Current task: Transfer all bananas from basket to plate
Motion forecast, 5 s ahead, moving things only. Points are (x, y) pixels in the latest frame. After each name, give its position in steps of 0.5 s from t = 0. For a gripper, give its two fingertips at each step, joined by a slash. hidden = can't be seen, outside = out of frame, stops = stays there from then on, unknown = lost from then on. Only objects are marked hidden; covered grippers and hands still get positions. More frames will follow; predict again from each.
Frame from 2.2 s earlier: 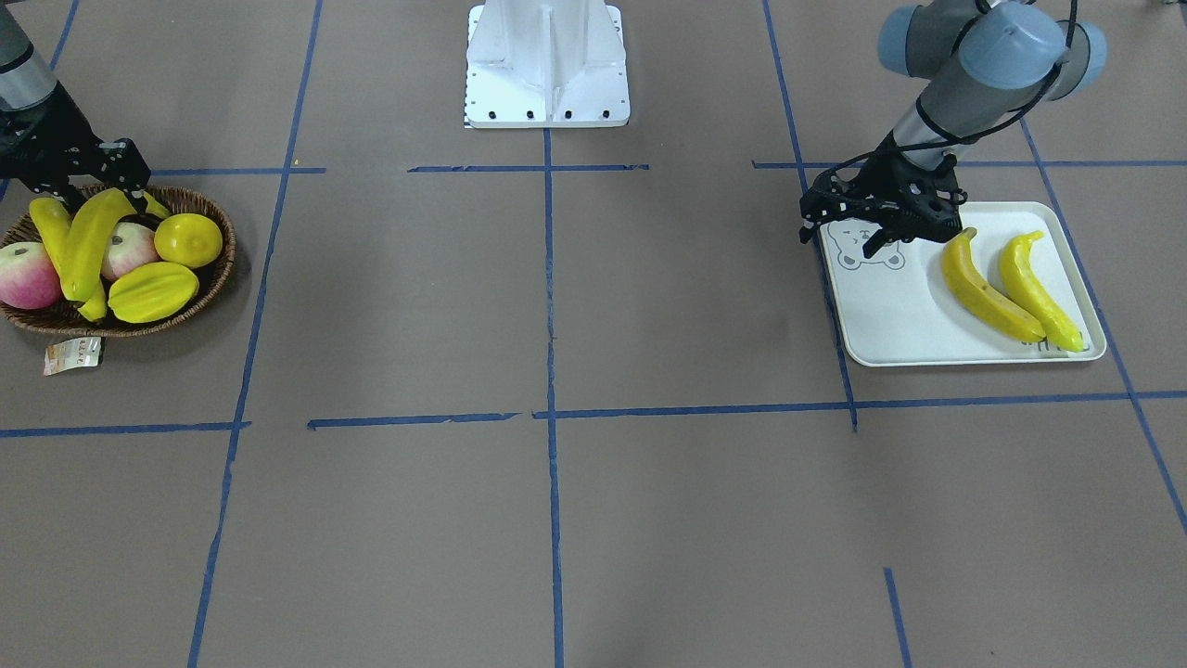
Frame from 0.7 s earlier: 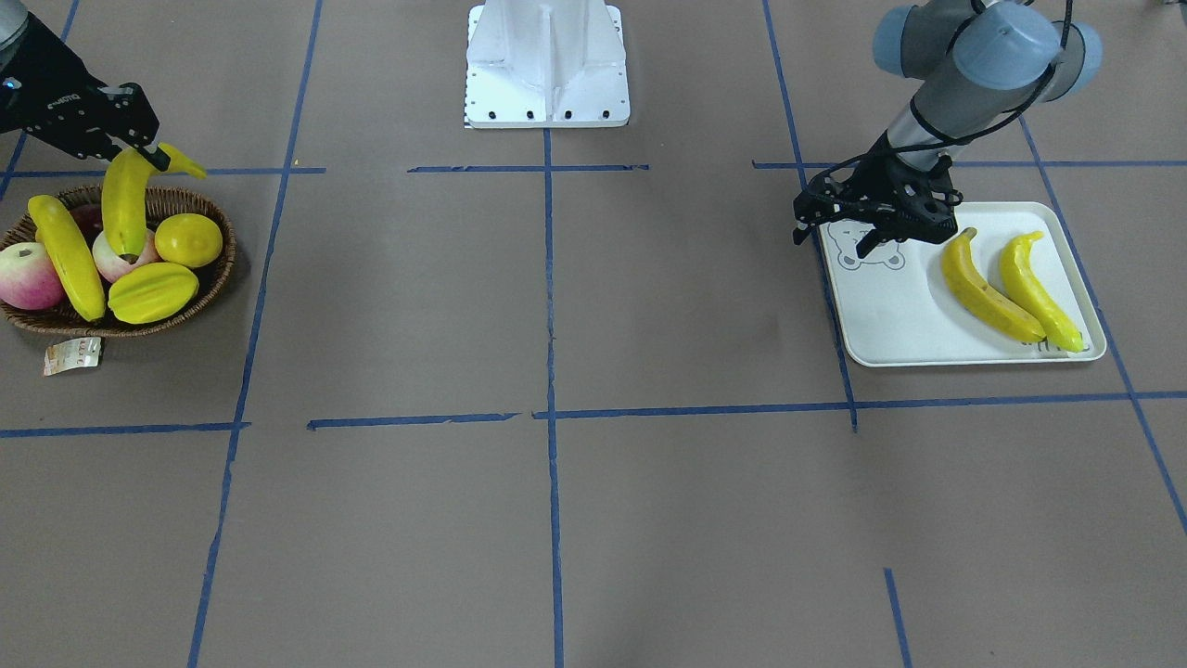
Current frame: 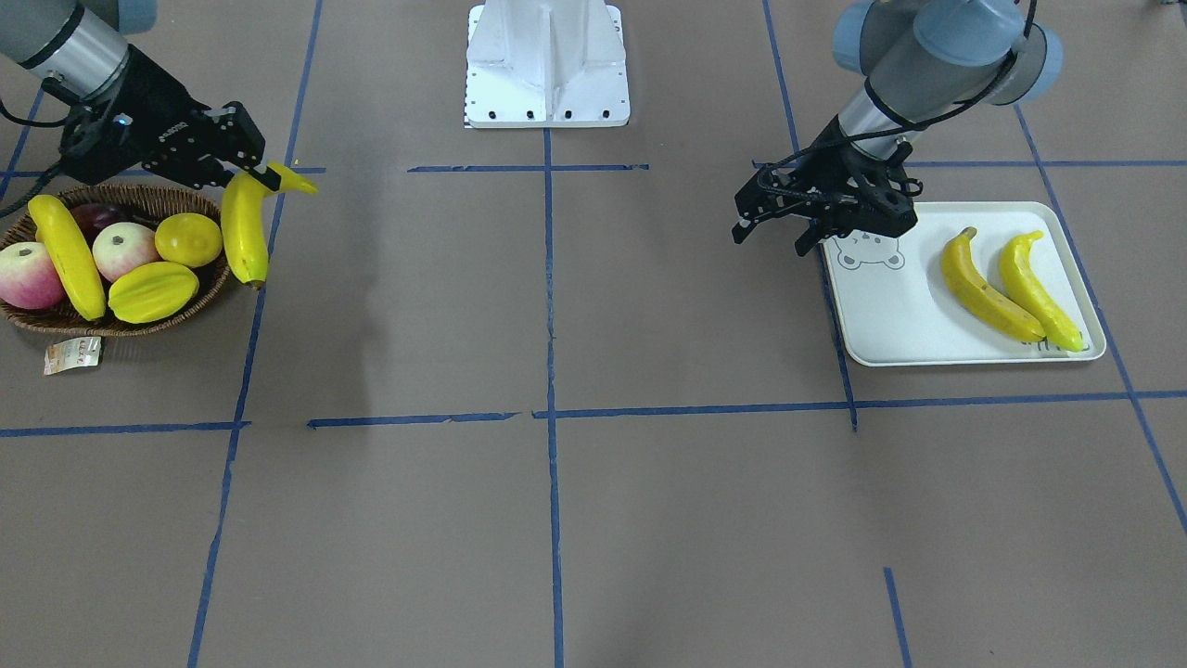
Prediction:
curved yellow banana: (247, 221) (402, 208) (500, 200) (543, 199) (553, 199) (563, 199) (574, 201) (587, 205) (599, 209) (656, 208) (718, 207)
robot's left gripper: (784, 250)/(725, 236) (711, 234)/(653, 220) (648, 207)/(590, 193) (609, 207)/(551, 195) (594, 208)/(541, 200) (586, 211)/(543, 205) (574, 212)/(553, 208) (579, 211)/(559, 208) (615, 229)/(595, 228) (658, 235)/(638, 237) (738, 220)/(719, 229)
robot's right gripper: (309, 187)/(286, 198) (430, 174)/(408, 186) (526, 170)/(504, 183) (571, 166)/(549, 178) (586, 163)/(564, 176) (589, 162)/(567, 175) (590, 161)/(567, 174) (598, 149)/(552, 176) (584, 144)/(526, 171) (552, 131)/(489, 150) (503, 139)/(435, 149)

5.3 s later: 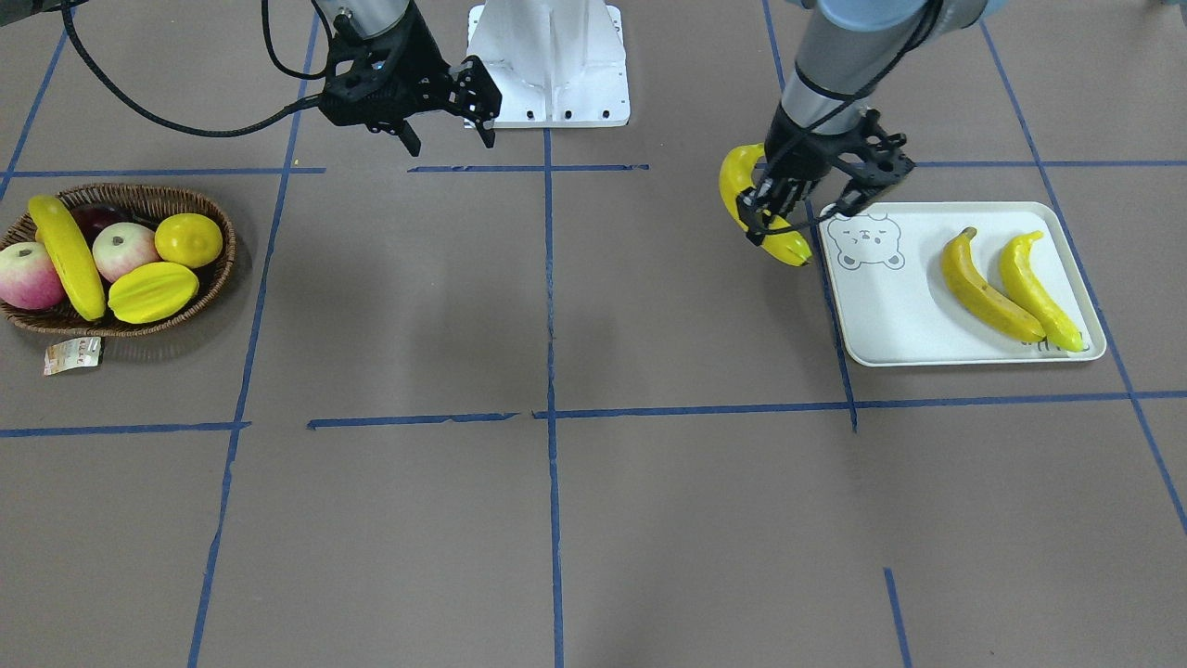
curved yellow banana: (757, 206) (841, 242) (923, 278) (942, 298) (952, 301) (962, 304) stops
robot's left gripper: (834, 244)/(820, 258) (935, 267)/(925, 283) (957, 307)/(948, 323) (978, 314)/(970, 328) (986, 300)/(966, 333) (947, 268)/(918, 304) (842, 232)/(797, 252) (734, 227)/(682, 232) (699, 227)/(644, 227) stops
robot's right gripper: (472, 154)/(402, 160) (453, 161)/(382, 166) (453, 158)/(382, 163) (454, 155)/(383, 161) (442, 156)/(371, 161) (371, 153)/(296, 164) (244, 152)/(162, 168) (143, 148)/(57, 171) (116, 171)/(36, 197) (87, 203)/(10, 231) (97, 210)/(27, 239)

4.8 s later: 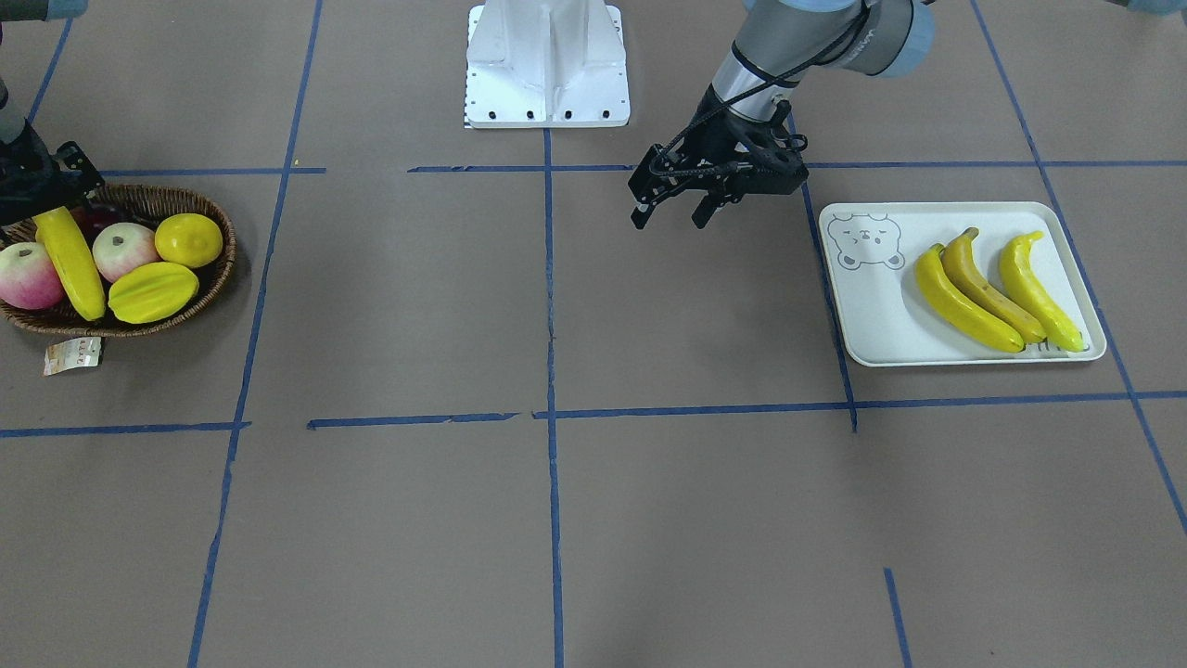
long yellow banana: (69, 254) (70, 257) (72, 259) (67, 245) (107, 247) (150, 251) (262, 250) (383, 244) (487, 237) (521, 225) (536, 218)
robot's left gripper: (695, 224)/(639, 223) (696, 227)/(640, 227) (696, 228)/(640, 228) (695, 227)/(640, 228) (694, 227)/(638, 227) (688, 224)/(632, 223) (670, 218)/(613, 214) (655, 215)/(597, 209) (622, 206)/(566, 203) (589, 222)/(535, 223) (581, 237)/(529, 240)
robot's right gripper: (89, 210)/(16, 238) (95, 214)/(32, 239) (83, 222)/(49, 237) (83, 208)/(48, 222) (117, 194)/(81, 211) (201, 211)/(166, 227) (339, 205)/(306, 220) (441, 200)/(412, 217) (529, 195)/(504, 213) (558, 179)/(535, 197) (572, 170)/(548, 189)

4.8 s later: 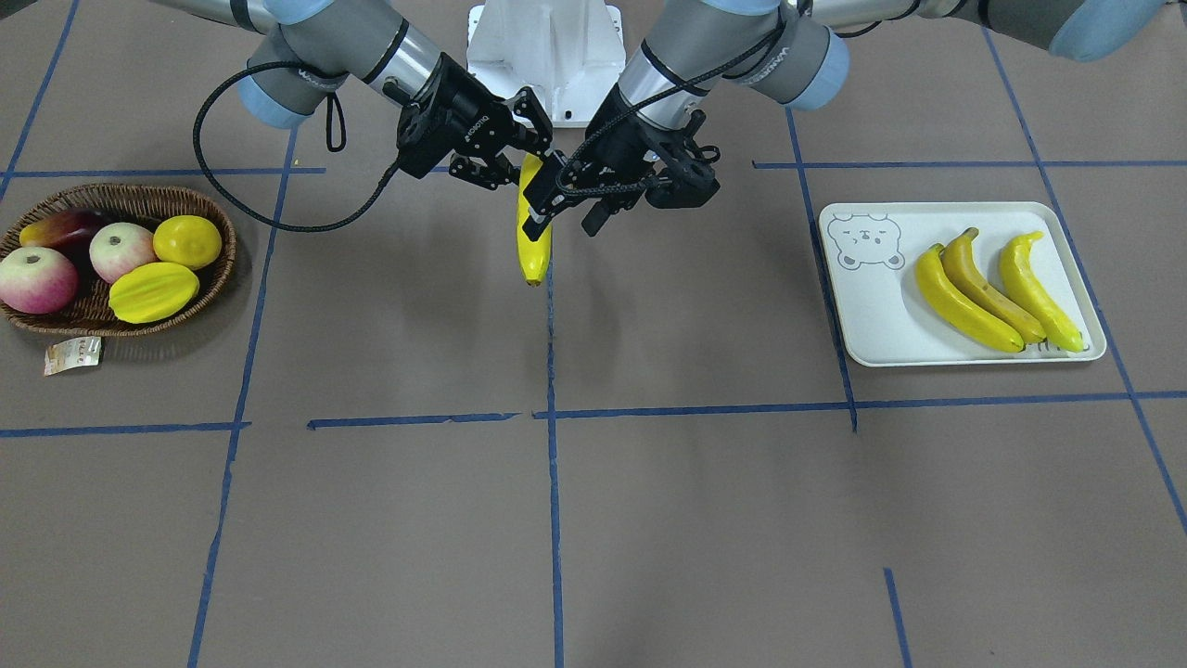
long yellow banana: (534, 219) (538, 216) (542, 214) (546, 211) (547, 210) (548, 208) (550, 207) (573, 213) (644, 230) (715, 248) (791, 264)
robot's left gripper: (586, 229)/(532, 232) (575, 237)/(526, 241) (570, 236)/(524, 239) (562, 234)/(521, 237) (554, 236)/(526, 238) (555, 239)/(528, 238) (557, 240)/(531, 239) (580, 251)/(553, 251) (630, 275)/(603, 277) (704, 291)/(676, 297) (802, 293)/(773, 302)
robot's right gripper: (566, 173)/(543, 192) (574, 168)/(551, 188) (575, 166)/(552, 186) (577, 164)/(554, 184) (580, 164)/(556, 184) (582, 161)/(554, 185) (585, 148)/(536, 190) (574, 155)/(525, 193) (544, 150)/(488, 181) (483, 188)/(419, 202) (418, 214)/(347, 225)

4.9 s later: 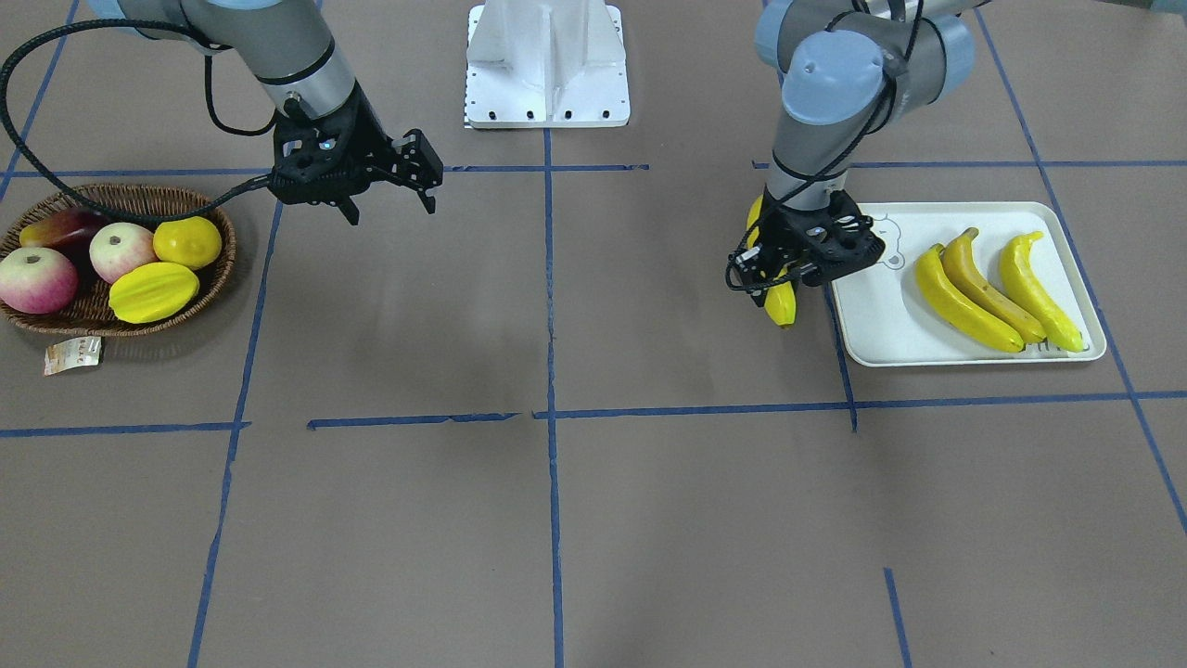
long yellow banana: (772, 262) (863, 273) (914, 273) (924, 283) (922, 295) stops
robot's left gripper: (780, 289)/(751, 299) (871, 302)/(842, 312) (939, 301)/(914, 317) (958, 307)/(939, 327) (951, 318)/(932, 338) (956, 318)/(920, 344) (1002, 290)/(939, 315) (1103, 272)/(1027, 278) outside/(1143, 239) outside outside
robot's right gripper: (434, 210)/(364, 221) (338, 231)/(262, 247) (233, 242)/(153, 267) (181, 237)/(101, 265) (179, 236)/(99, 264) (178, 235)/(98, 264) (171, 235)/(89, 263) (129, 237)/(46, 266) (25, 228)/outside outside outside

